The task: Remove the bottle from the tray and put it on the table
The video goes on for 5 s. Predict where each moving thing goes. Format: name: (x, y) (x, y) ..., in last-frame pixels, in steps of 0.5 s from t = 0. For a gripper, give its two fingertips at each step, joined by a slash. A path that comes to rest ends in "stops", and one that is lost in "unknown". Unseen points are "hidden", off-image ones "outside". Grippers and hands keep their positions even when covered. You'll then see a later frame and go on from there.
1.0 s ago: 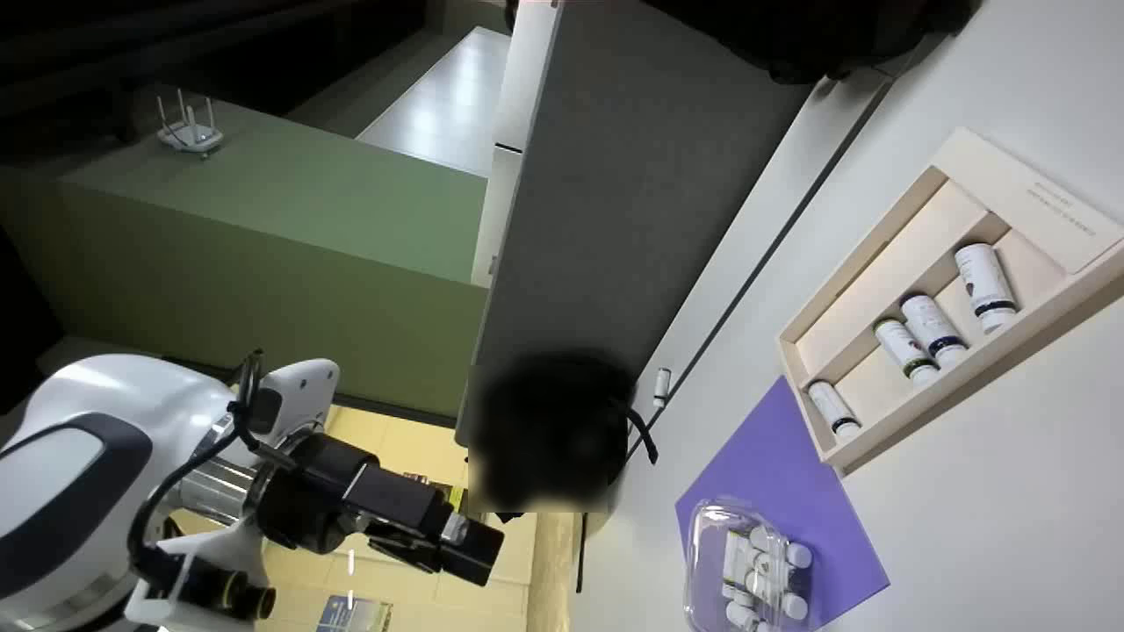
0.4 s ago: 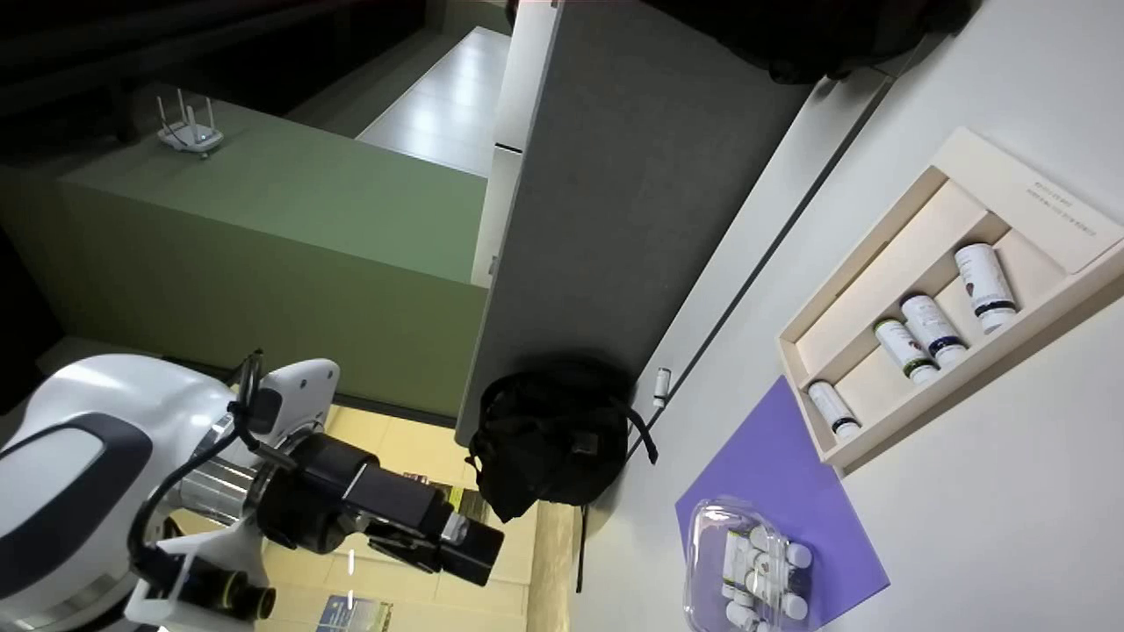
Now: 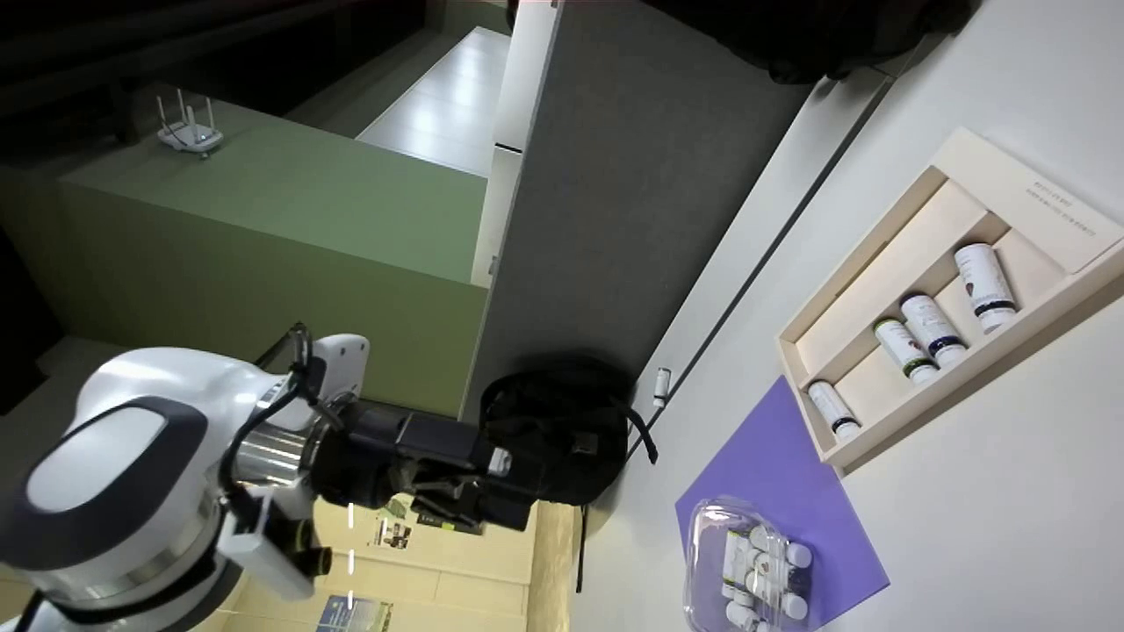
gripper: (541, 474)/(528, 513) (589, 335)/(579, 394) (595, 338)/(584, 397) (597, 337)/(585, 397) (650, 328)/(618, 394) (692, 349)/(654, 417) (712, 351)/(671, 419) (838, 337)/(786, 402) (840, 342)/(785, 402) (855, 353)/(797, 410) (879, 360)/(818, 418)

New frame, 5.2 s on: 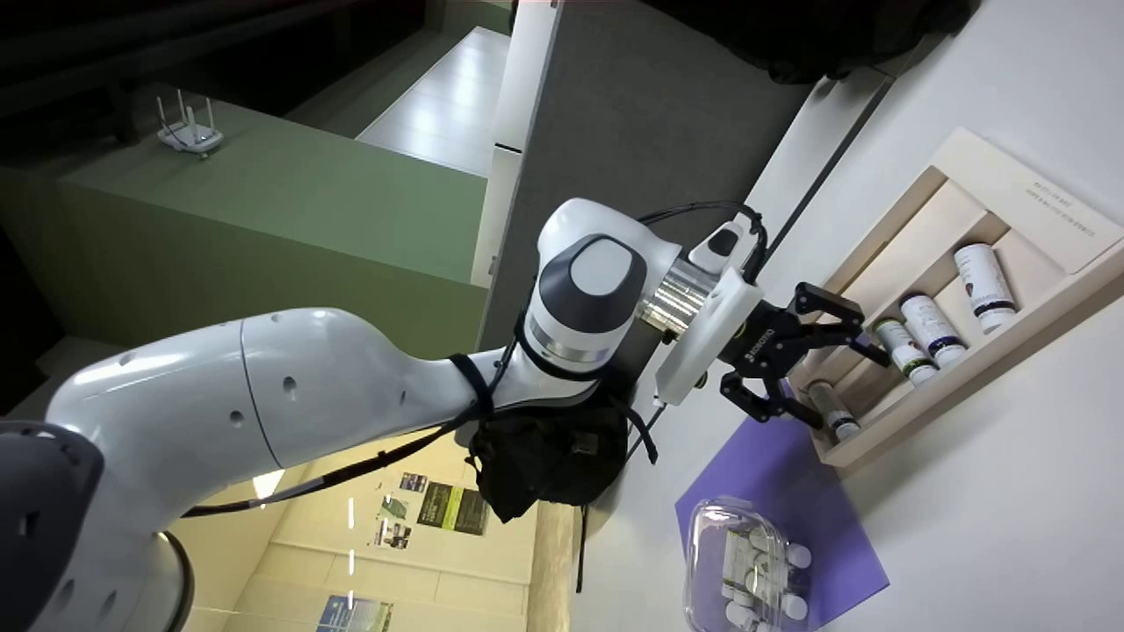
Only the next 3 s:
small white bottle with dark band: (834, 409) (825, 409) (815, 409) (789, 408) (743, 417) (762, 436) (766, 439)
gripper: (885, 361)/(824, 420) (878, 364)/(823, 423) (865, 382)/(837, 414) (802, 395)/(783, 418) (746, 402)/(731, 423) (780, 417)/(757, 443) unknown

